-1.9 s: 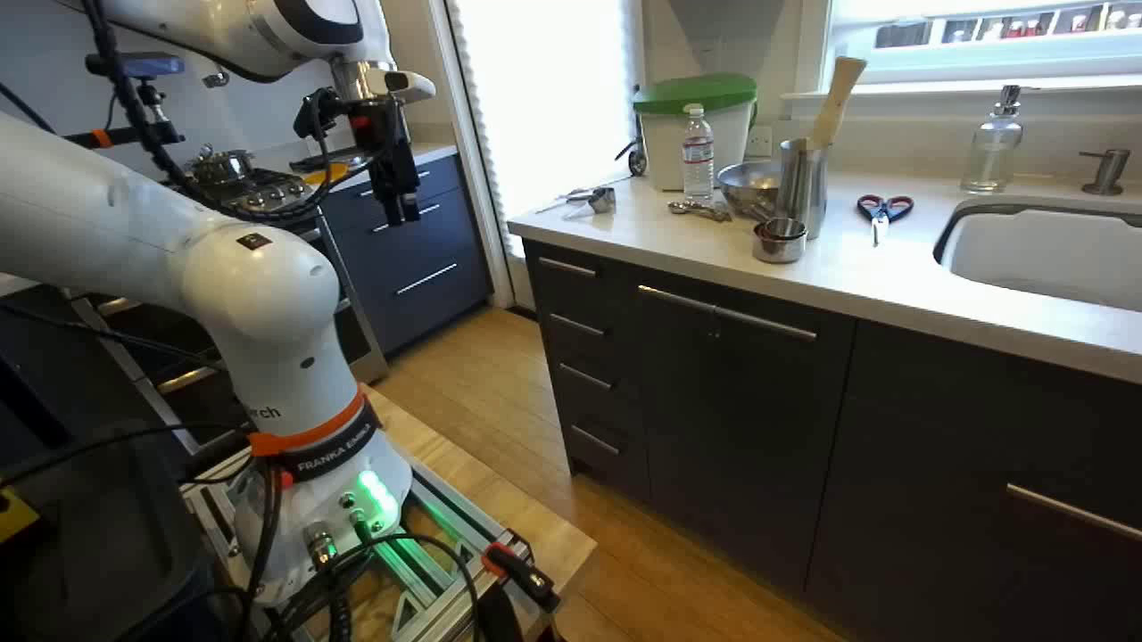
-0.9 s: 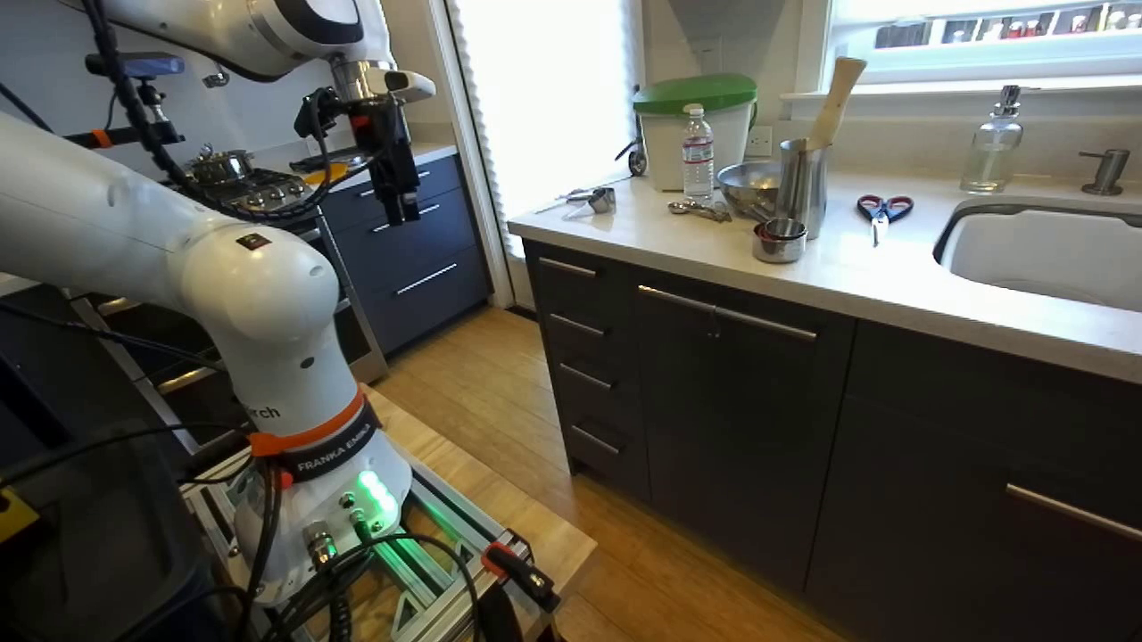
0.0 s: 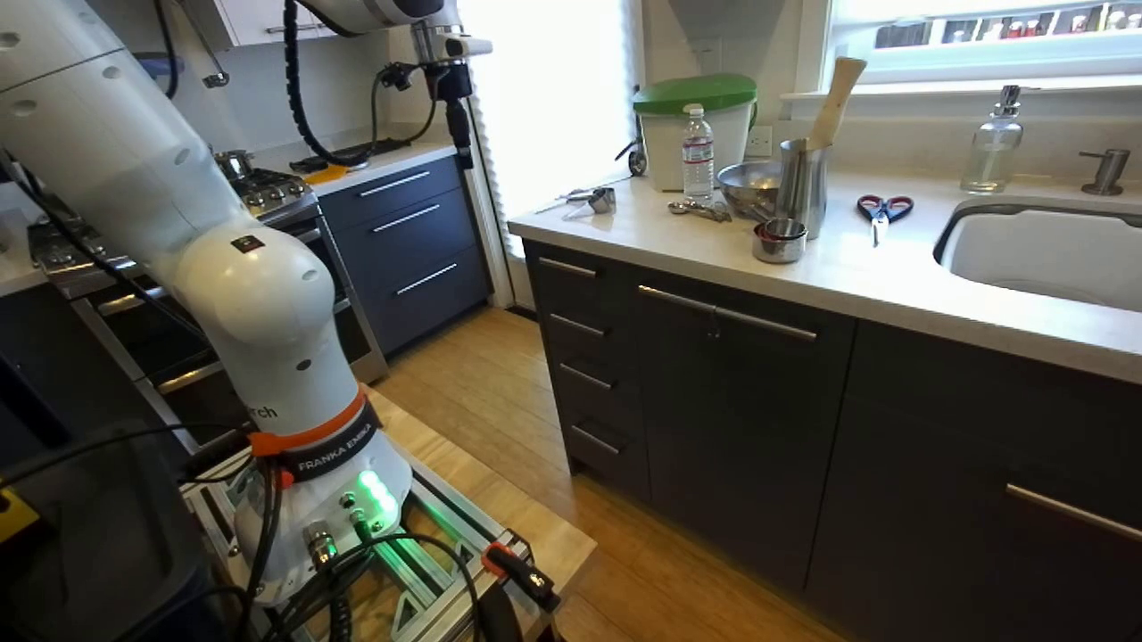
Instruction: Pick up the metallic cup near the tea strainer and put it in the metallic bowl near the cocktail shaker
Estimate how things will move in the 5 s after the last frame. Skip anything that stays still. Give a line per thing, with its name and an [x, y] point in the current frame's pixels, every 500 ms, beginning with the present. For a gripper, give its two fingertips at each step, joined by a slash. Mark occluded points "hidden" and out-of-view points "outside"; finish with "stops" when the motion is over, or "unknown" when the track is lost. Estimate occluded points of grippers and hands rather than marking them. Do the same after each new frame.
metal measuring cup: [603, 196] [603, 196] [603, 196] [603, 196] [603, 196] [603, 196] [603, 196] [603, 196] [603, 196] [603, 192] [602, 170]
gripper: [470, 168]/[468, 162] [506, 157]/[502, 151] [543, 161]/[535, 156] [555, 168]/[546, 164] [555, 167]/[546, 162] [568, 171]/[560, 164] [571, 181]/[563, 174] [578, 190]/[573, 185] [581, 196]/[578, 192] [584, 196]/[583, 194] [580, 157]/[580, 154]

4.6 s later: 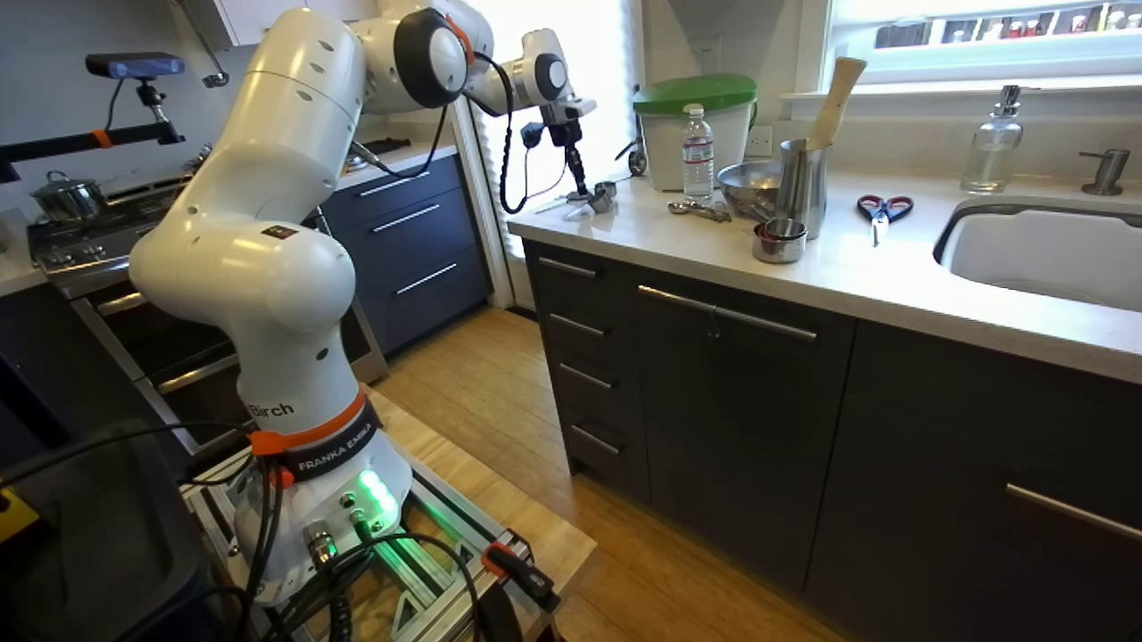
metal measuring cup: [603, 191] [601, 165] [601, 144] [608, 152] [615, 160] [627, 168] [666, 182] [709, 194] [749, 202] [771, 212] [780, 215]
gripper: [584, 192]/[583, 190] [579, 149]/[579, 147] [575, 146]/[579, 144] [583, 165]/[588, 162] [597, 166]/[601, 162] [599, 168]/[603, 165] [641, 179]/[647, 175] [682, 190]/[690, 187] [722, 198]/[731, 193] [743, 201]/[752, 196] [754, 205]/[762, 200]

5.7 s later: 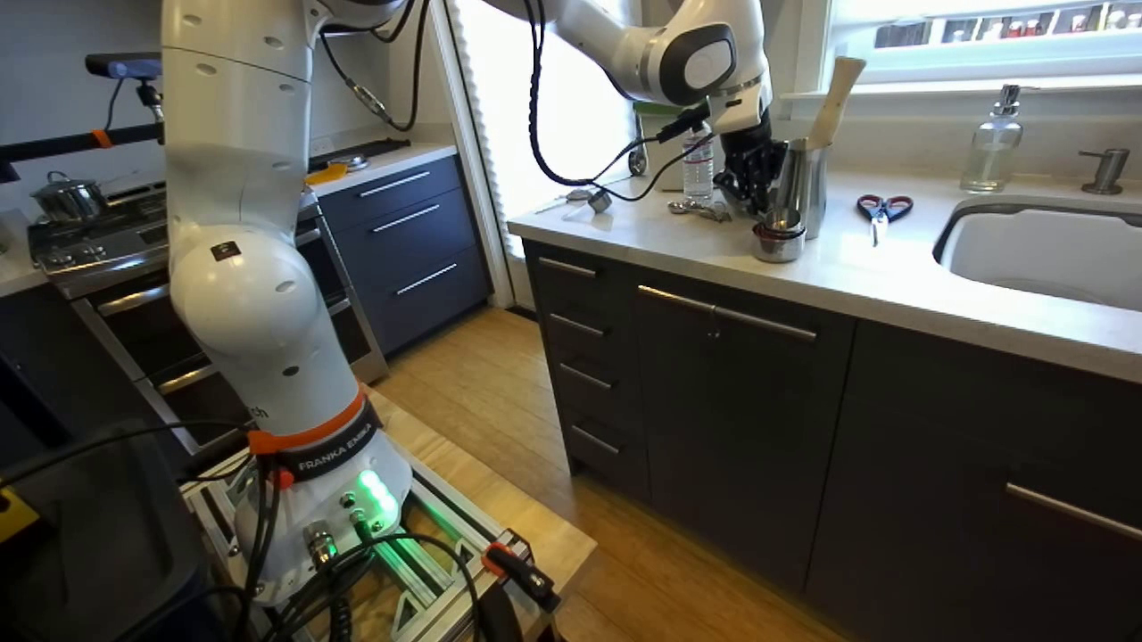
gripper: [754, 214]/[762, 208] [753, 215]/[762, 209] [749, 218]/[765, 209] [748, 213]/[768, 201] [747, 192]/[762, 182] [749, 193]/[750, 193] [749, 205]/[749, 204] [754, 209]/[754, 209] [758, 210]/[759, 209] [765, 204]/[766, 203] [783, 210]/[783, 210]

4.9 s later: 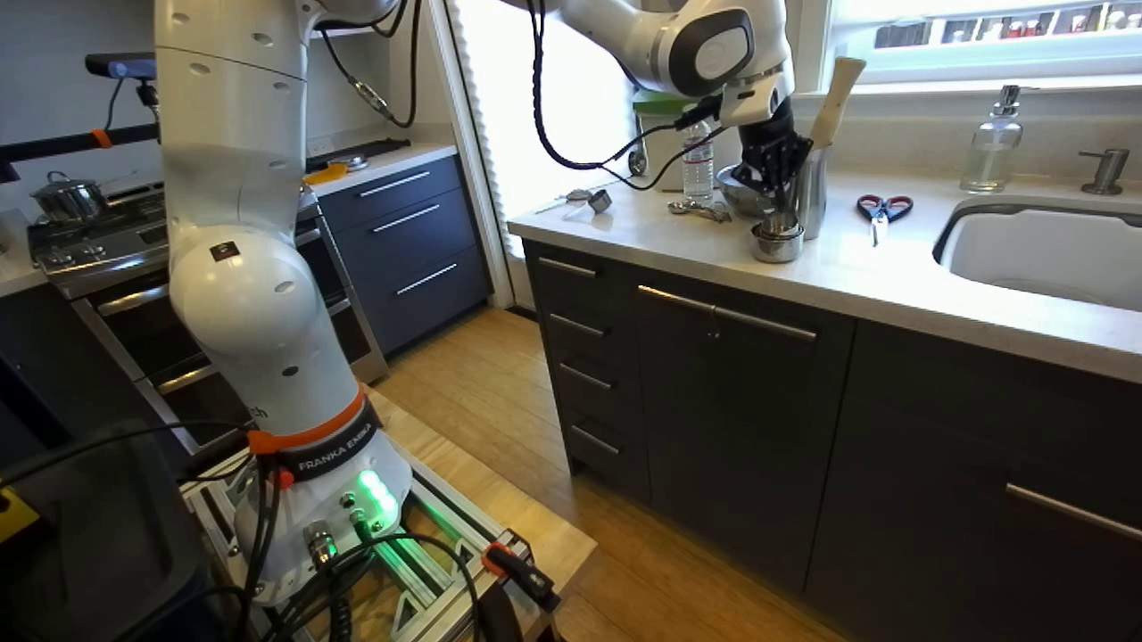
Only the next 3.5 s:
gripper: [779, 206]/[779, 206] [793, 221]/[793, 221] [802, 227]/[802, 226] [799, 221]/[800, 220] [793, 204]/[793, 204] [755, 202]/[755, 202] [688, 165]/[703, 154] [654, 145]/[678, 119]

